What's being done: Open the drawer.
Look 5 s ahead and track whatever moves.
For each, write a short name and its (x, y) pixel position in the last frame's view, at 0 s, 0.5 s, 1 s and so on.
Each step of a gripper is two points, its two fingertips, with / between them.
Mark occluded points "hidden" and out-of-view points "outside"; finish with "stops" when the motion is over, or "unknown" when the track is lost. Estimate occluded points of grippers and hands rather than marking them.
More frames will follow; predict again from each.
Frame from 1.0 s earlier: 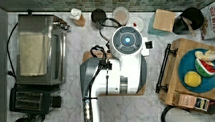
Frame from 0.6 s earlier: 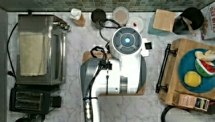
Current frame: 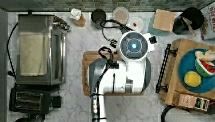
wooden drawer with black handle: (189, 75) (189, 75) (189, 75) (189, 75) (189, 75) (189, 75) (189, 75) (189, 75) (189, 75) (185, 74) (172, 71)
gripper: (134, 55)/(118, 46) (147, 53)/(131, 48) (168, 57)/(153, 51) (174, 64)/(159, 58) (171, 63)/(156, 59) (168, 65)/(154, 61) (169, 66)/(155, 62) (166, 66)/(153, 62) (166, 67)/(153, 62) (162, 66)/(150, 60) (144, 61)/(131, 56)

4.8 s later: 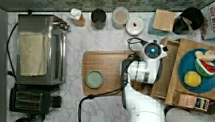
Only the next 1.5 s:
wooden drawer with black handle: (175, 72) (168, 70) (160, 68) (155, 66)
gripper: (152, 63)/(139, 57) (133, 58)/(120, 54) (131, 57)/(119, 52) (131, 57)/(119, 52)

